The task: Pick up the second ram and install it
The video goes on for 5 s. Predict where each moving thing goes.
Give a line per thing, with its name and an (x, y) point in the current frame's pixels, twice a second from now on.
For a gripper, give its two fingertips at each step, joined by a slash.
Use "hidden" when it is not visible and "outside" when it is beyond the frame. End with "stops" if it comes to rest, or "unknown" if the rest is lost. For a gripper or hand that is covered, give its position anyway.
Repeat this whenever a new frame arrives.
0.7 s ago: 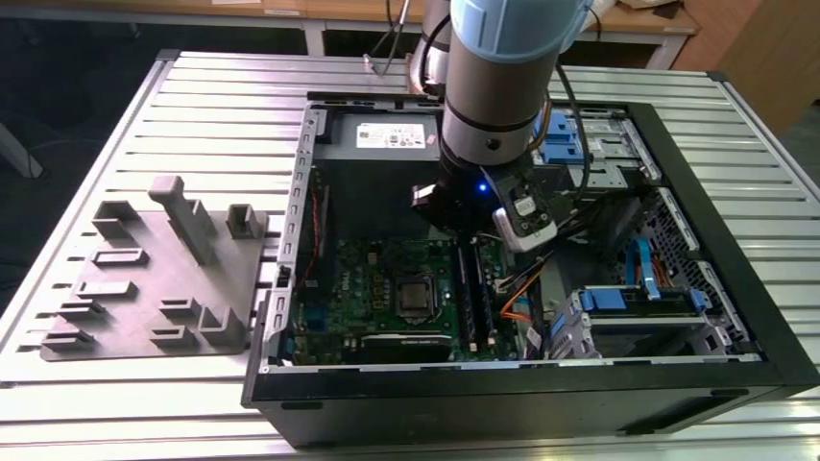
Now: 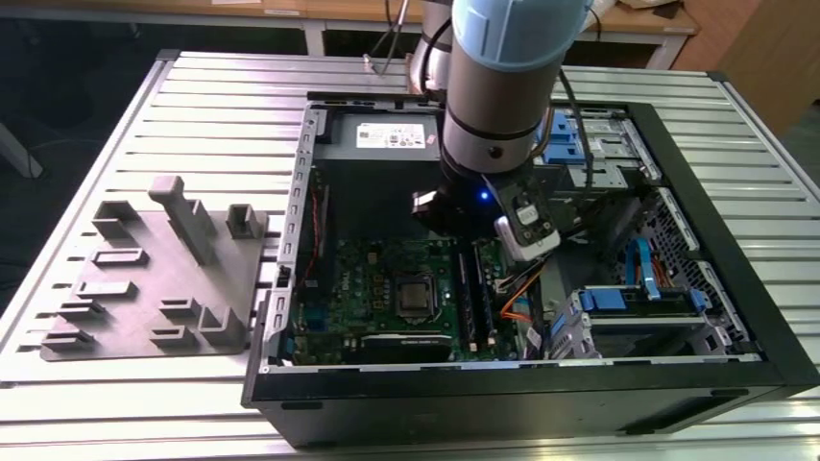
gripper: (467, 251)/(467, 251) (468, 262)/(468, 262) (470, 273)/(470, 273) (472, 285)/(472, 285) (474, 298)/(474, 298) (475, 307)/(475, 307) stops

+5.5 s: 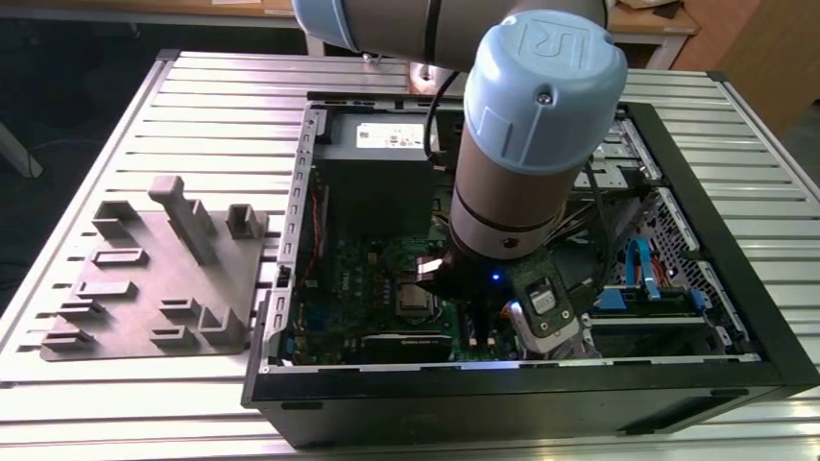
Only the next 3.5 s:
gripper: (474, 313)/(474, 313) (474, 313)/(474, 313) (475, 309)/(475, 309) (478, 301)/(478, 301) (478, 300)/(478, 300) (476, 287)/(476, 287) stops

